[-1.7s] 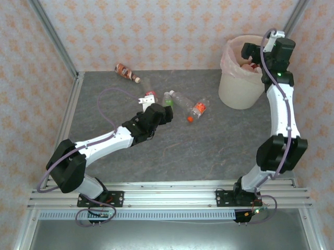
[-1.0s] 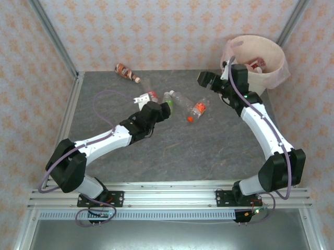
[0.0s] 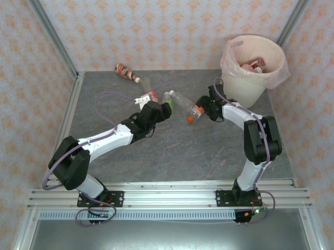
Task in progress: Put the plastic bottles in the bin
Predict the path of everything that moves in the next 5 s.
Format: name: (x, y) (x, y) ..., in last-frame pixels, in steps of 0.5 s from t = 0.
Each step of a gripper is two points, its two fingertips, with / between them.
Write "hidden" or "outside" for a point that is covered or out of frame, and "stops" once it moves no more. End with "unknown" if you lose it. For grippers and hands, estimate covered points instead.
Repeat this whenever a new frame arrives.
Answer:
clear bottle with orange cap and label: (198, 110) (199, 110) (199, 111) (202, 109) (205, 107) (212, 91) (223, 67) (238, 52) (256, 51) (257, 57) (249, 67)
robot's right gripper: (200, 104)/(210, 113) (197, 104)/(206, 112) (199, 105)/(205, 111) (204, 111)/(210, 116) (205, 104)/(210, 109) (208, 84)/(213, 88) (215, 56)/(220, 60) (251, 39)/(254, 45) (270, 41)/(271, 50) (275, 37)/(275, 54) (281, 40)/(283, 58)

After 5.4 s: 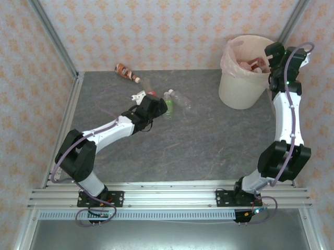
clear bottle with red cap and label: (150, 93) (150, 94) (151, 96) (151, 96) (149, 95) (147, 93) (159, 93) (179, 94) (192, 93) (196, 91) (200, 89)
robot's left gripper: (145, 112)/(161, 104) (140, 105)/(156, 97) (141, 101)/(156, 95) (146, 101)/(158, 97) (146, 101)/(155, 98) (140, 104)/(149, 102) (160, 95)/(169, 95) (180, 98)/(188, 100) (187, 99)/(194, 102) (190, 100)/(197, 103) (186, 98)/(200, 102)
robot's right gripper: (273, 48)/(280, 66) (235, 62)/(245, 74) (228, 75)/(237, 87) (226, 78)/(237, 89) (227, 78)/(237, 89) (224, 78)/(235, 89) (213, 80)/(225, 88) (194, 81)/(205, 86) (190, 79)/(200, 85) (192, 80)/(198, 84) (197, 78)/(203, 81)

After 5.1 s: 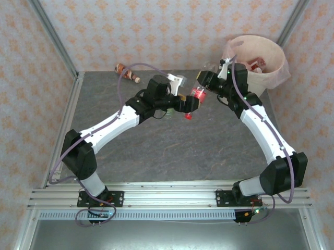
clear bottle with red cap and label: (200, 89) (223, 68) (246, 47) (263, 42) (261, 50) (257, 53) (254, 62) (253, 68) stops
robot's left gripper: (185, 97)/(199, 101) (150, 92)/(168, 89) (129, 103)/(147, 95) (124, 105)/(142, 97) (125, 108)/(143, 99) (126, 110)/(144, 101) (127, 111)/(145, 102) (128, 112)/(146, 104) (134, 113)/(151, 106) stops
robot's right gripper: (199, 76)/(205, 78) (220, 56)/(227, 59) (244, 27)/(252, 30) (273, 21)/(281, 25) (265, 34)/(274, 35) (258, 37)/(266, 38) (249, 46)/(266, 47) (243, 43)/(264, 47) (237, 48)/(256, 54) (186, 90)/(200, 81) (181, 107)/(190, 95)

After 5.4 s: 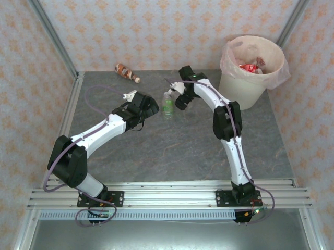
clear unlabelled bottle with white cap: (181, 99) (183, 95) (187, 87) (206, 64) (240, 44) (258, 39) (257, 47) (257, 53) (257, 54) (252, 55) (249, 56)
robot's left gripper: (136, 114)/(152, 105) (135, 115)/(152, 106) (136, 115)/(153, 106) (139, 116)/(155, 108) (151, 110)/(167, 102) (154, 109)/(170, 103) (154, 109)/(171, 104) (154, 110)/(171, 105) (155, 110)/(173, 105) (154, 112)/(172, 107) (157, 112)/(175, 109)
robot's right gripper: (181, 106)/(189, 95) (183, 107)/(189, 100) (189, 95)/(196, 89) (198, 76)/(207, 73) (231, 46)/(240, 49) (253, 46)/(261, 51) (244, 48)/(254, 56) (240, 48)/(253, 57) (240, 45)/(253, 54) (229, 35)/(241, 43) (229, 38)/(242, 46)

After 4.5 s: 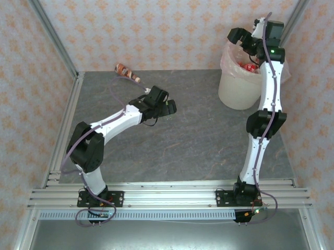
clear unlabelled bottle with white cap: (252, 55) (249, 56) (245, 55) (243, 53) (242, 52) (242, 52) (242, 52) (242, 52) hidden (243, 54) (246, 55)
bottle with green label: (167, 106) (167, 106) (167, 106) (167, 106) (182, 99) (204, 90) (205, 87) (205, 86) (225, 65) (254, 47) (247, 59)
robot's left gripper: (154, 112)/(172, 107) (157, 112)/(175, 109) (160, 112)/(176, 111) (163, 114)/(173, 113) (177, 104)/(187, 107) (194, 97)/(203, 103) (196, 95)/(205, 101) (192, 93)/(208, 100) (177, 95)/(196, 100) (153, 98)/(173, 98) (149, 99)/(169, 97)
robot's right gripper: (229, 35)/(241, 43) (229, 38)/(242, 46) (228, 46)/(243, 52) (230, 65)/(245, 71) (227, 69)/(240, 76) (201, 80)/(213, 82) (200, 84)/(206, 85) (200, 84)/(205, 86) (220, 63)/(226, 66) (252, 39)/(258, 45) (250, 44)/(263, 53)

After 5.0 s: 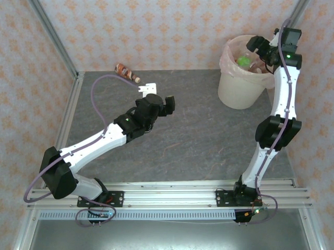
brown bottle with cream cap: (127, 73) (127, 73) (127, 73) (127, 73) (127, 73) (127, 73) (127, 73) (126, 74) (126, 78) (125, 83) (129, 91)
robot's left gripper: (149, 99)/(169, 97) (142, 100)/(162, 96) (135, 103)/(153, 95) (134, 108)/(151, 98) (132, 101)/(147, 91) (127, 93)/(139, 81) (129, 86)/(141, 77) (128, 83)/(139, 76) (127, 82)/(134, 77) (125, 83)/(130, 81) (130, 96)/(135, 95)
robot's right gripper: (250, 44)/(263, 53) (250, 49)/(264, 60) (244, 47)/(258, 58) (211, 60)/(226, 66) (192, 79)/(206, 82) (192, 84)/(206, 87) (191, 86)/(205, 89) (189, 88)/(203, 91) (174, 92)/(188, 93) (167, 95)/(181, 94) (171, 92)/(186, 95)

